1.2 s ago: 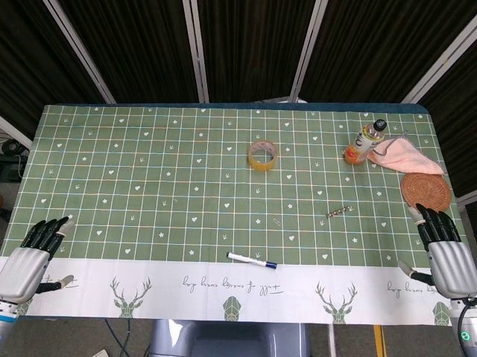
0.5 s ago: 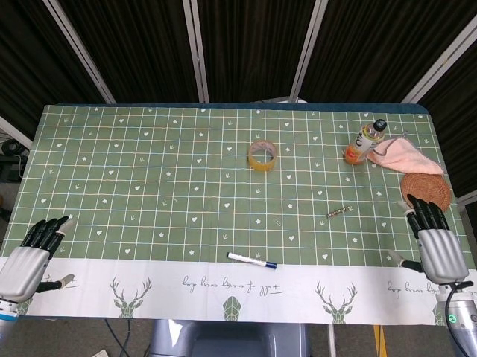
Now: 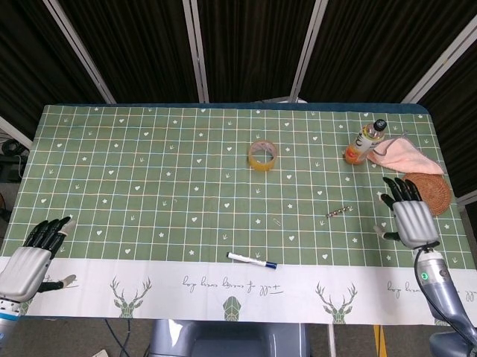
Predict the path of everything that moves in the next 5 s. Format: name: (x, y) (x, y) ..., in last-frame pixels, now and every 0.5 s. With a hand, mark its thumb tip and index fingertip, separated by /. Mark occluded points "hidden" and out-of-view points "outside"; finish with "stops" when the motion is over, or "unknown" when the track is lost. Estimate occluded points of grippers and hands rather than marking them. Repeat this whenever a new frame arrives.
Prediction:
small beaded metal rod: (339, 212) (339, 212) (339, 212) (339, 212) (339, 212) (339, 212) (337, 212) (336, 208) (335, 203) (318, 204) (301, 208)
right robot hand: (374, 228)/(378, 195) (361, 215)/(363, 192) (351, 213)/(352, 197) (347, 214)/(348, 201) (346, 213)/(347, 203) (344, 213)/(344, 204) (342, 212)/(342, 206) (340, 207)/(339, 201) (337, 202)/(336, 196) (321, 203)/(319, 197) (303, 208)/(302, 201)

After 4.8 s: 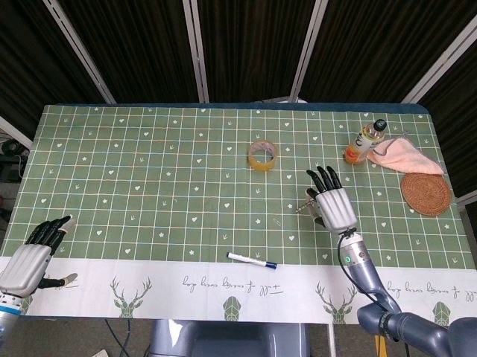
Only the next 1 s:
small beaded metal rod: (306, 205) (292, 212) (291, 213)
right robot hand: (310, 205)/(308, 198) (294, 212)/(293, 206) (292, 213)/(291, 207)

